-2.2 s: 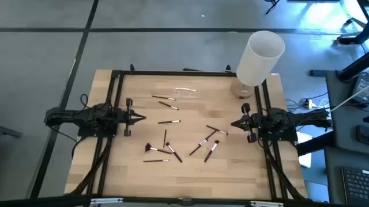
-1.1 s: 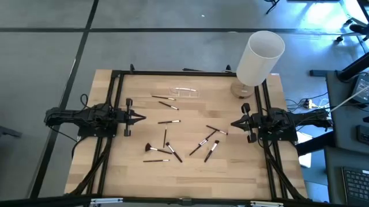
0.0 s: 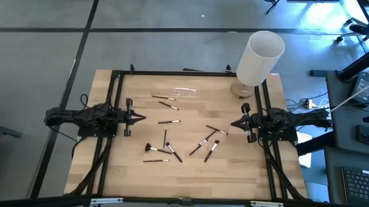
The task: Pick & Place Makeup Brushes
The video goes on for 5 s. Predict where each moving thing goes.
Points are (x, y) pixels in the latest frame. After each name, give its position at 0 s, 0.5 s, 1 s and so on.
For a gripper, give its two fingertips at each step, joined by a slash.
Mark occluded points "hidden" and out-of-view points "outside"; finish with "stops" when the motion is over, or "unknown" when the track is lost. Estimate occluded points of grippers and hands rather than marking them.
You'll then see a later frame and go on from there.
robot's left gripper: (146, 118)/(146, 118) (146, 118)/(146, 118) (146, 118)/(146, 118) (146, 118)/(146, 118) (146, 118)/(146, 118) (146, 118)/(146, 118) (146, 118)/(146, 118) (145, 116)/(145, 117) (135, 104)/(135, 105) (141, 96)/(141, 96) (160, 100)/(161, 100)
robot's right gripper: (232, 124)/(232, 124) (232, 124)/(232, 124) (232, 124)/(232, 124) (232, 124)/(232, 124) (232, 123)/(232, 123) (232, 123)/(232, 123) (232, 123)/(232, 123) (232, 123)/(232, 123) (233, 116)/(233, 115) (227, 115)/(227, 115) (224, 123)/(224, 123)

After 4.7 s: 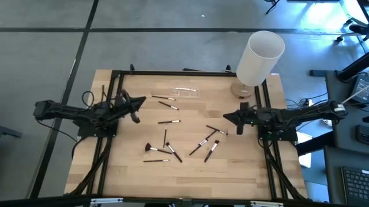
slim dark-handled makeup brush: (217, 130) (217, 130) (217, 130) (217, 129) (215, 127) (204, 126) (196, 126) (195, 125) (195, 125) (195, 126) hidden
robot's left gripper: (147, 98)/(147, 98) (172, 101)/(173, 103) (182, 105)/(183, 108) (183, 106)/(184, 109) (187, 110)/(187, 114) (201, 120)/(201, 124) (198, 119)/(198, 123) (203, 120)/(203, 124) (201, 122)/(201, 126) (200, 124)/(200, 126) (199, 120)/(199, 121)
robot's right gripper: (223, 116)/(223, 116) (222, 128)/(222, 127) (223, 134)/(224, 129) (223, 133)/(224, 132) (218, 132)/(219, 131) (209, 127)/(209, 127) (208, 119)/(208, 119) (219, 79)/(219, 78) (230, 78)/(230, 78) stops

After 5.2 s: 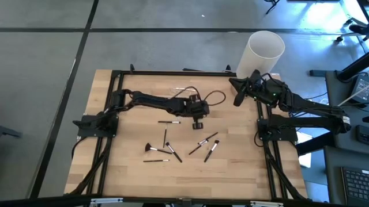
slim dark-handled makeup brush: hidden hidden (180, 75) (179, 78) (178, 81) (177, 83) stops
small-tipped makeup brush: hidden (168, 106) (168, 106) (168, 106) (168, 106) (168, 106) (168, 106) (168, 106) (168, 106) (168, 107) (172, 98)
robot's left gripper: (203, 111)/(203, 112) (191, 74)/(192, 74) (181, 72)/(182, 72) (180, 75)/(181, 76) (180, 76)/(181, 77) (179, 75)/(182, 78) (175, 102)/(176, 106) (171, 104)/(171, 108) (171, 105)/(171, 109) (171, 108)/(171, 109) (186, 99)/(186, 100)

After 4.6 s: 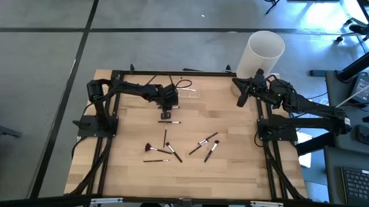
small-tipped makeup brush: (168, 107) (173, 96) (179, 86) (182, 78) (179, 81) (176, 83) stops
small-tipped makeup brush: (170, 122) (170, 122) (170, 122) (170, 122) (170, 122) (170, 122) (170, 122) (170, 122) (172, 117) (179, 85) (180, 76)
robot's left gripper: (172, 107)/(172, 108) (189, 96)/(190, 97) (186, 73)/(187, 74) (184, 76)/(185, 76) (182, 76)/(183, 77) (182, 86)/(183, 88) (178, 117)/(178, 120) (173, 121)/(174, 125) (175, 119)/(175, 120) (181, 82)/(181, 83) (180, 72)/(181, 72)

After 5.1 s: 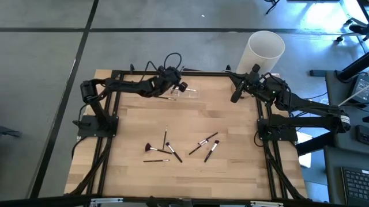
small-tipped makeup brush: (179, 76) (176, 82) stops
thick round-headed makeup brush: (212, 151) (212, 151) (212, 151) (212, 151) (212, 151) (212, 151) (212, 151) (211, 151) (209, 152) (204, 151) (203, 138)
robot's left gripper: (180, 72)/(181, 73) (178, 74)/(180, 76) (196, 97)/(197, 101) (194, 109)/(195, 113) (193, 107)/(194, 111) (194, 109)/(197, 112) (213, 126)/(216, 130) (214, 141)/(217, 144) (211, 146)/(213, 149) (205, 149)/(207, 152) (205, 146)/(206, 148)
robot's right gripper: (229, 73)/(230, 73) (230, 72)/(230, 72) (234, 68)/(234, 67) (233, 67)/(234, 66) (220, 84)/(220, 83) (219, 110)/(219, 110) (224, 99)/(224, 99) (247, 99)/(247, 98) stops

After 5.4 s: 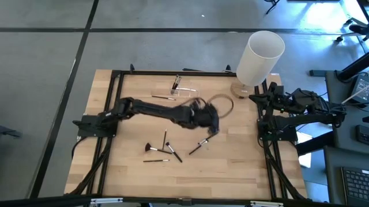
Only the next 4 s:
thick round-headed makeup brush: (205, 122) (197, 81) (191, 76) (188, 84) hidden (186, 88) stops
robot's left gripper: (211, 112)/(212, 114) (197, 74)/(199, 75) (194, 72)/(196, 73) (192, 75)/(194, 77) (193, 79)/(197, 82) (186, 129)/(187, 134) (179, 140)/(183, 142) (170, 147)/(176, 148) (169, 149)/(176, 149)

